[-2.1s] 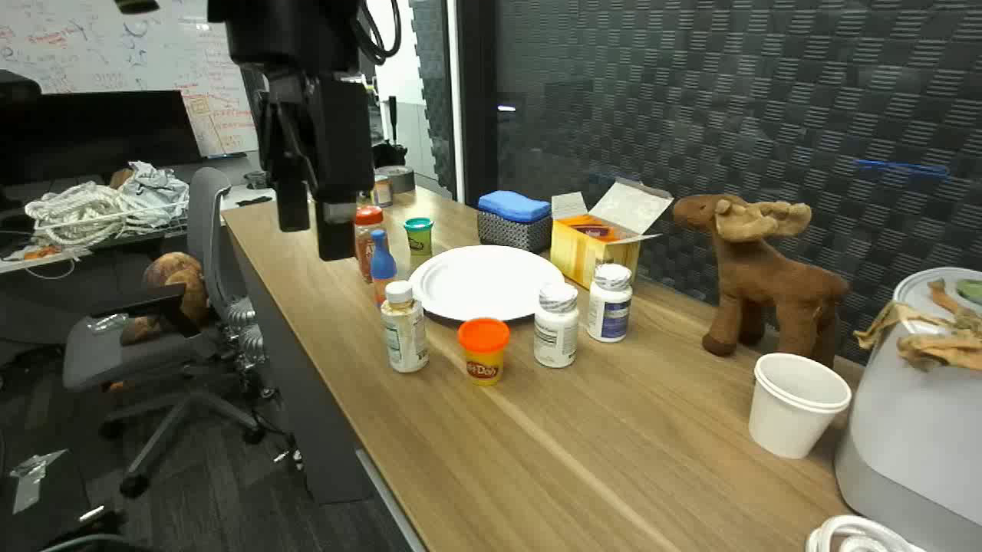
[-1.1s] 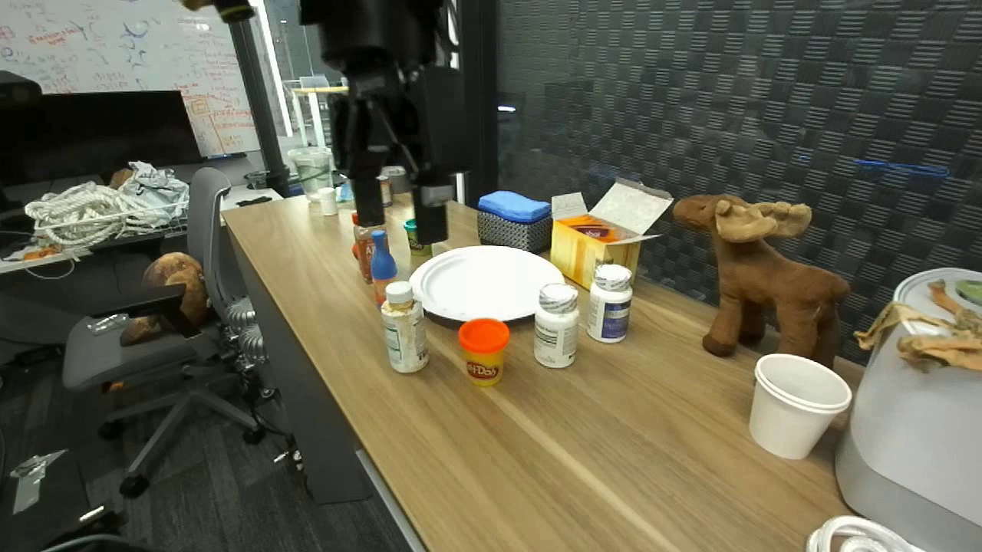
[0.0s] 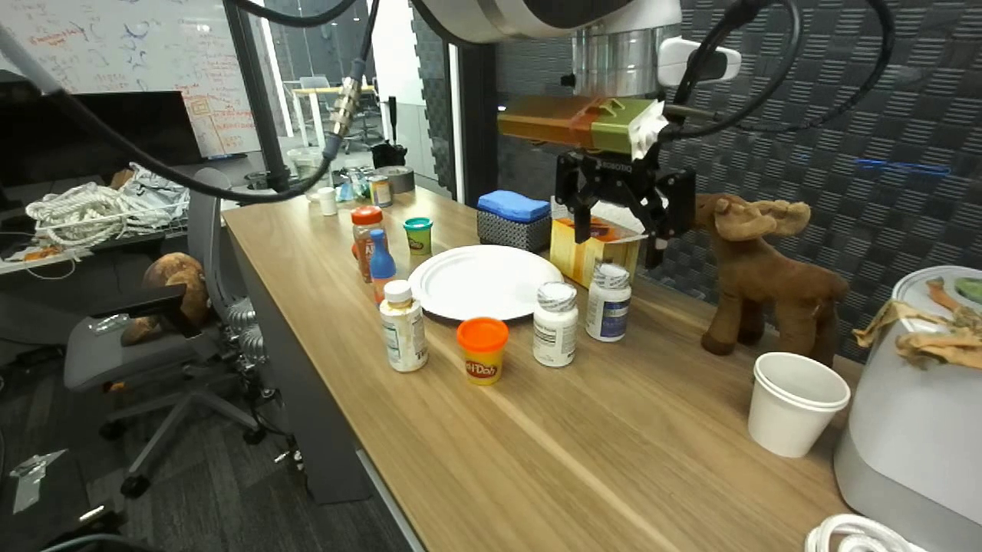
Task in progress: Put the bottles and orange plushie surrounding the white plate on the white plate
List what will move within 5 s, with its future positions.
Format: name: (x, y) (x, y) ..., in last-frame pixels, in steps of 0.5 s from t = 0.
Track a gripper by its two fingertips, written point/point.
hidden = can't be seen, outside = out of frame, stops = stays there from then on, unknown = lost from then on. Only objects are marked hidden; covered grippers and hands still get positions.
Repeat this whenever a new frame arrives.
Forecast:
white pill bottle with blue label: (609, 304) (608, 304) (587, 274) (564, 243) (548, 233) (537, 242) (526, 251) stops
gripper: (652, 267)/(585, 245) (637, 283)/(596, 267) (618, 287)/(587, 274) (610, 223)/(579, 218) (535, 201)/(508, 197) (534, 224)/(509, 220) (544, 225)/(509, 221) (573, 181)/(515, 179) (598, 219)/(529, 208) (586, 300)/(517, 275) (582, 313)/(518, 285)

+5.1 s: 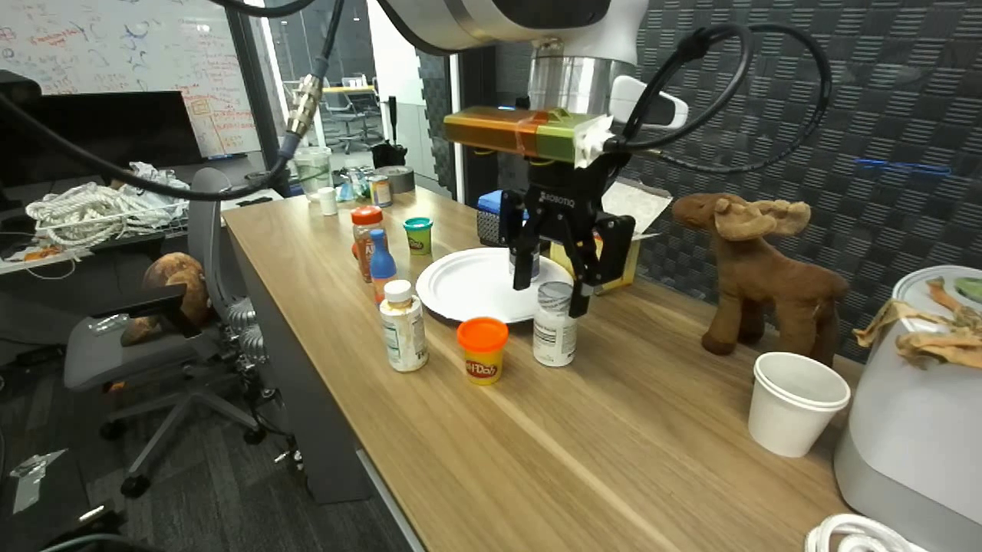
white pill bottle with grey label: (555, 325) (568, 306) (555, 291) (541, 275) (528, 262) stops
gripper: (578, 317)/(523, 292) (581, 296)/(549, 284) (593, 210)/(560, 207) (546, 233)/(519, 226) (543, 253)/(517, 245) (554, 249)/(510, 237) (574, 206)/(520, 190) (534, 256)/(496, 227) (482, 327)/(461, 286) (465, 355)/(449, 310) (485, 348)/(465, 304)

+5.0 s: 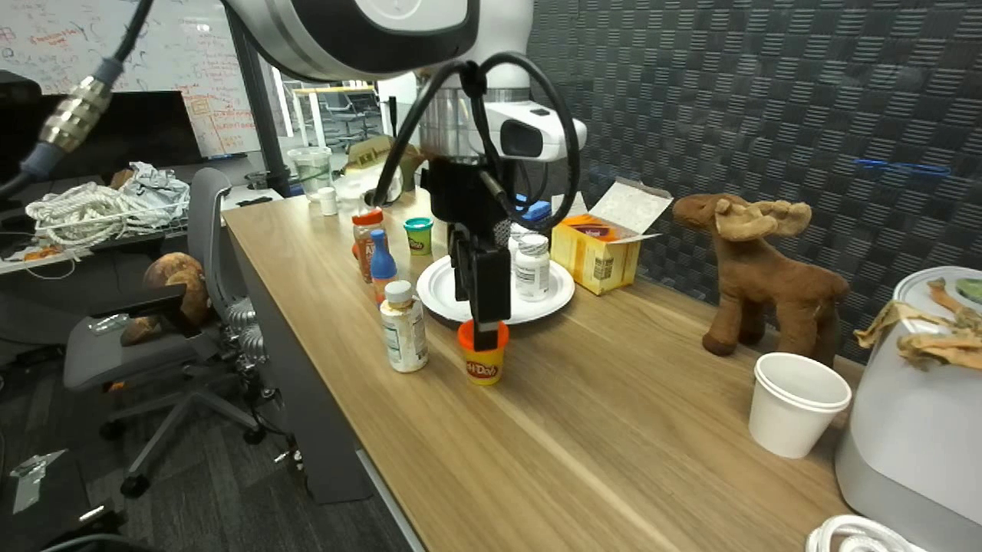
Play-Doh tub with orange lid: (483, 351) (483, 351) (483, 351) (484, 351) (497, 346) (509, 307) (508, 288) (510, 289) stops
gripper: (485, 348)/(465, 304) (484, 349)/(463, 302) (487, 360)/(463, 311) (486, 364)/(462, 317) (489, 358)/(473, 328) (519, 307)/(499, 283) (510, 288)/(489, 268) (522, 290)/(499, 272) (529, 294)/(497, 270) (530, 253)/(487, 227) (489, 204)/(449, 187)

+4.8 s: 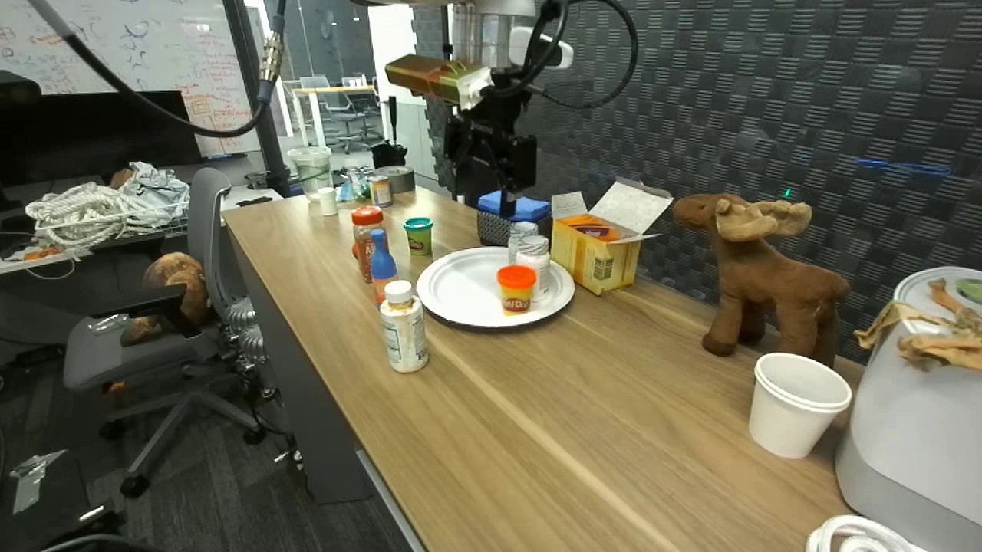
Play-Doh tub with teal lid: (419, 236) (419, 236) (419, 236) (419, 236) (419, 236) (423, 235) (434, 230) (459, 225) (483, 216) (488, 224) (484, 238)
gripper: (506, 217)/(465, 197) (469, 202)/(430, 187) (452, 223)/(413, 213) (447, 222)/(407, 214) (444, 230)/(404, 222) (440, 234)/(412, 228) (444, 230)/(422, 225) (474, 224)/(451, 219) (499, 213)/(475, 207) (502, 221)/(478, 216) (498, 236)/(473, 231)

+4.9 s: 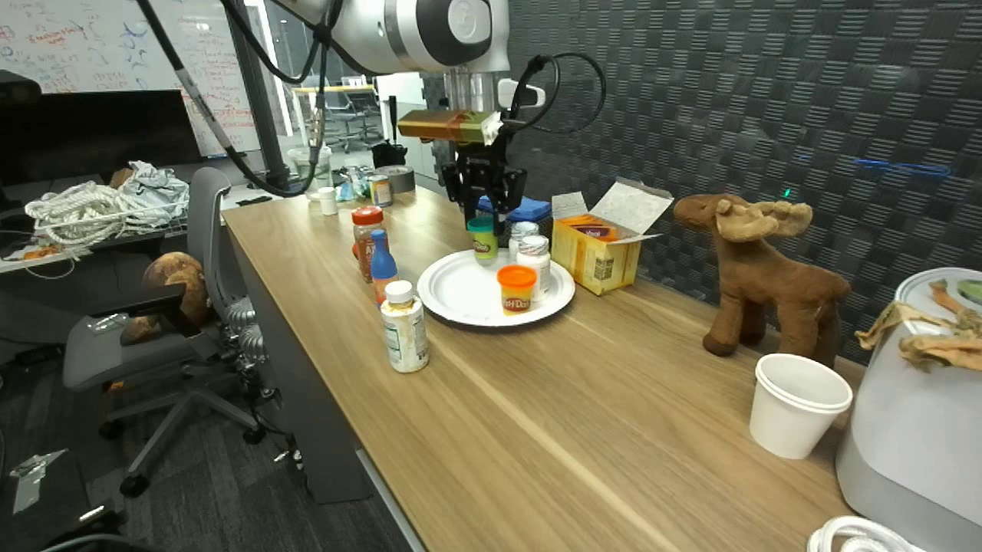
Play-Doh tub with teal lid: (483, 238) (490, 239) (497, 242) (499, 253) stops
gripper: (499, 235)/(473, 230) (502, 235)/(474, 232) (514, 237)/(484, 235) (522, 239)/(479, 236) (527, 235)/(474, 232) (524, 223)/(471, 219) (532, 190)/(480, 185) (531, 178)/(484, 169) (503, 179)/(461, 169) (508, 189)/(473, 181) (456, 228)/(442, 214)

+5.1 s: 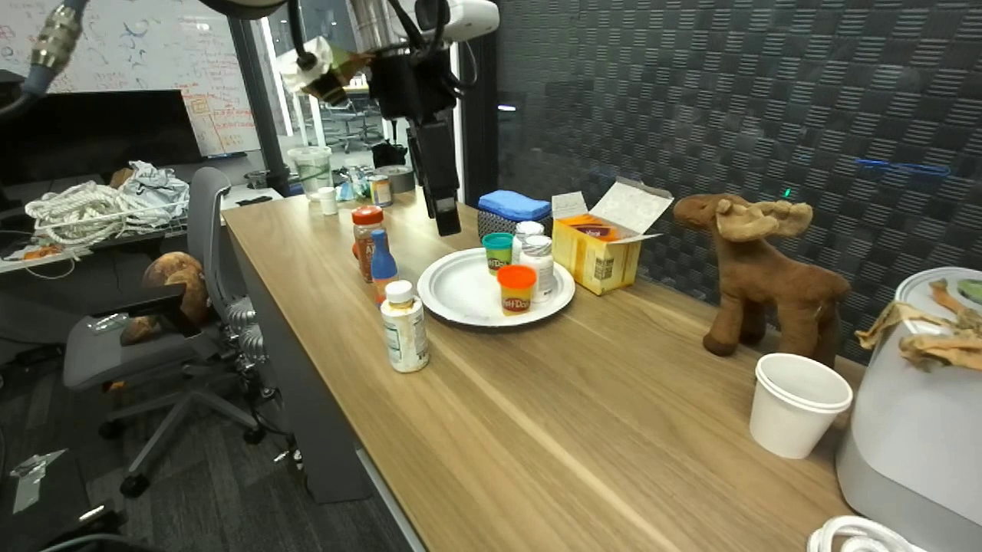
tall white supplement bottle: (404, 328) (404, 328) (404, 328) (404, 328) (405, 323) (415, 284) (425, 246) (446, 255) (479, 273) (481, 279) (473, 284)
gripper: (451, 234)/(439, 218) (430, 278)/(425, 250) (403, 296)/(402, 258) (400, 308)/(400, 279) (403, 308)/(402, 295) (414, 248)/(410, 240) (420, 217)/(415, 211) (446, 236)/(440, 229) (480, 252)/(474, 244) (485, 259)/(479, 250) (473, 267)/(467, 257)

